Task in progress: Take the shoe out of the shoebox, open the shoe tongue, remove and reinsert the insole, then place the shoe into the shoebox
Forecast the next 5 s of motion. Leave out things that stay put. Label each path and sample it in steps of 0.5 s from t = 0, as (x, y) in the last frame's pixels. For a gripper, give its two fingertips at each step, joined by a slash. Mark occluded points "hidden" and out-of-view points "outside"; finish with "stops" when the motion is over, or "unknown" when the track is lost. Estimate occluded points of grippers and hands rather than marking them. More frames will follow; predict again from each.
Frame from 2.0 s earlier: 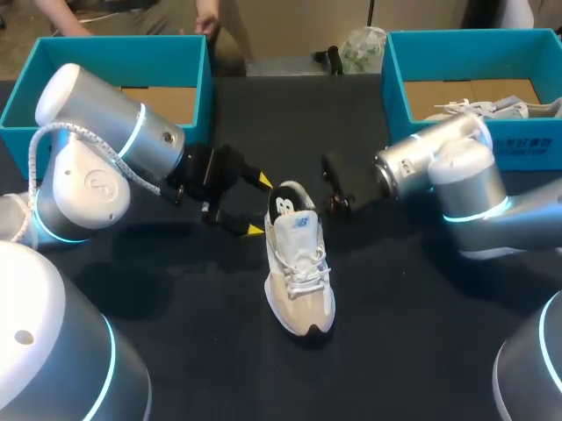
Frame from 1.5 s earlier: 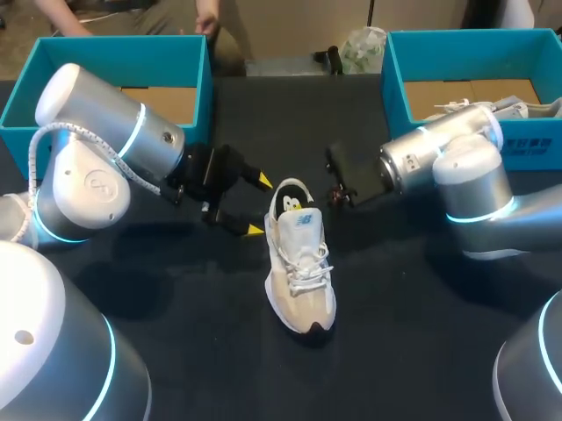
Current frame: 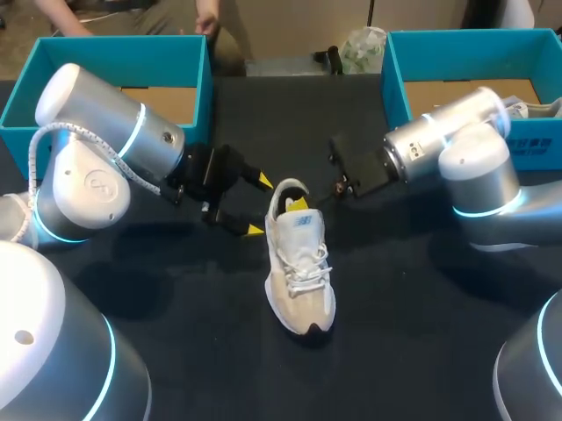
robot's left gripper: (268, 192)/(260, 231) (268, 192)/(260, 231) (268, 192)/(260, 231) (268, 192)/(260, 231) (266, 191)/(255, 231) (236, 164)/(223, 205) (210, 142)/(194, 182) (203, 137)/(184, 176) (193, 131)/(173, 170) stops
robot's right gripper: (288, 215)/(289, 215) (287, 209)/(288, 209) (283, 190)/(284, 189) (298, 166)/(300, 165) (313, 152)/(316, 153) (315, 164)/(315, 164) (310, 165)/(310, 165) (307, 171)/(307, 171) (298, 188)/(298, 188) (290, 208)/(290, 208) (296, 222)/(296, 222)

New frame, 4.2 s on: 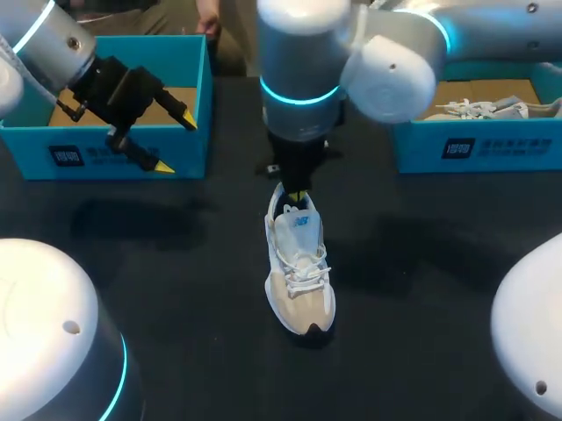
robot's right gripper: (296, 198)/(296, 198) (293, 216)/(293, 216) (296, 227)/(296, 227) (296, 221)/(296, 221) (291, 219)/(291, 219) (291, 211)/(291, 211) (291, 219)/(291, 219) (292, 220)/(292, 220) (297, 232)/(297, 232) (283, 237)/(305, 233) (272, 241)/(316, 232)

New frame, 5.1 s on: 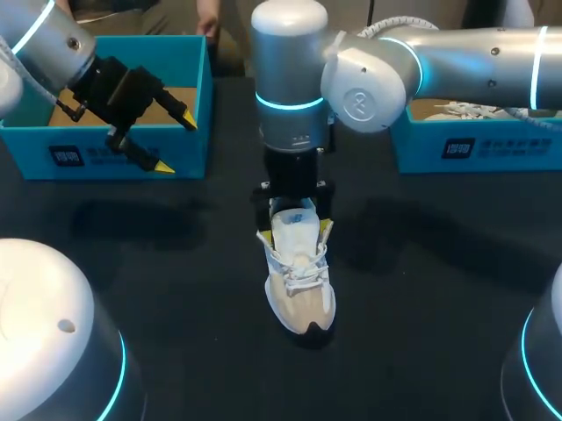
robot's right gripper: (272, 241)/(316, 232) (271, 239)/(318, 231) (280, 226)/(327, 216) (271, 236)/(323, 224) (282, 247)/(302, 243) (292, 243)/(308, 239) (297, 238)/(310, 235) (295, 229)/(310, 225) (291, 216)/(309, 210) (278, 193)/(308, 164) (282, 195)/(294, 155)

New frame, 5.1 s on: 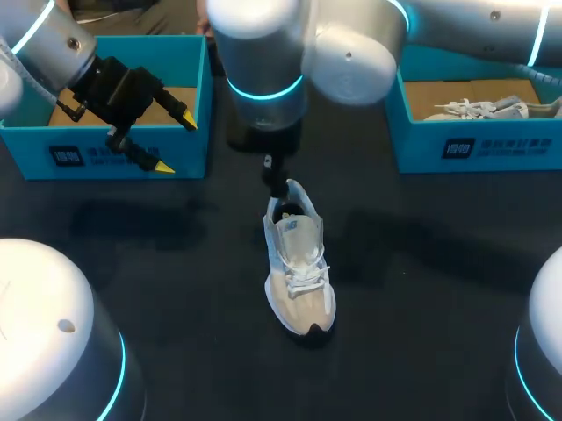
white and beige sneaker: (299, 259) (299, 259) (299, 259) (287, 259) (292, 242) (311, 210) (318, 193) (339, 178) (382, 146) (426, 114) (455, 94)
black insole with white logo: (299, 265) (299, 265) (299, 265) (287, 265) hidden hidden hidden hidden hidden hidden hidden
robot's right gripper: (285, 197)/(292, 156) (288, 206)/(285, 167) (290, 210)/(287, 185) (288, 199)/(288, 193) (282, 178)/(282, 171) (299, 139)/(298, 132) (302, 124)/(301, 117) (336, 99)/(335, 92) (398, 70)/(396, 63) (420, 55)/(419, 49) (441, 45)/(441, 39)

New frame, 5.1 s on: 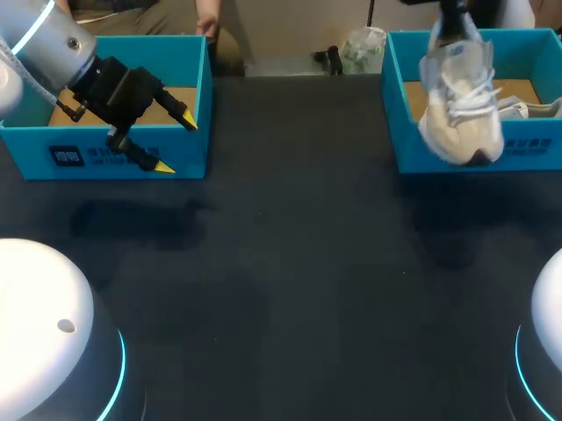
white and beige sneaker: (460, 90) (501, 56) (516, 47) (532, 44) (547, 41) (536, 38) (520, 31) (504, 23) (496, 11) (490, 24) (485, 45)
robot's right gripper: (453, 39)/(452, 33) (493, 18)/(493, 12) (508, 8)/(507, 3) (517, 4)/outside (544, 3)/outside (555, 5)/outside outside outside outside outside (552, 42)/(559, 41)

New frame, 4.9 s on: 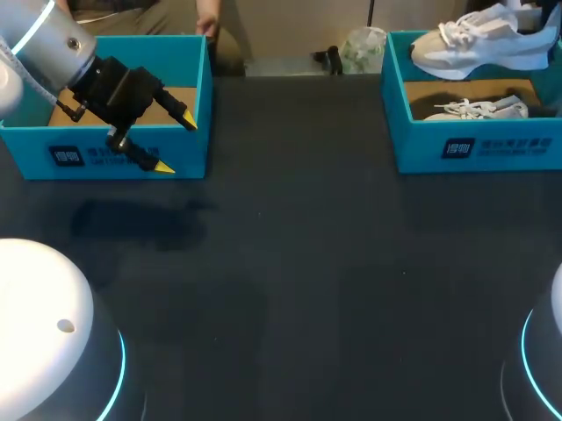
white and beige sneaker: (486, 43) (483, 52) (481, 61) (478, 70) (476, 76) (474, 80) (473, 84) stops
robot's right gripper: (554, 39)/(560, 37) (549, 52)/(556, 50) (546, 60)/(553, 59) (541, 68)/(548, 67) (538, 79)/(544, 78) (533, 86)/(540, 85) (531, 90)/(538, 89) (526, 87)/(539, 86) (524, 84)/(541, 83) (527, 64)/(546, 64) (527, 50)/(547, 50)

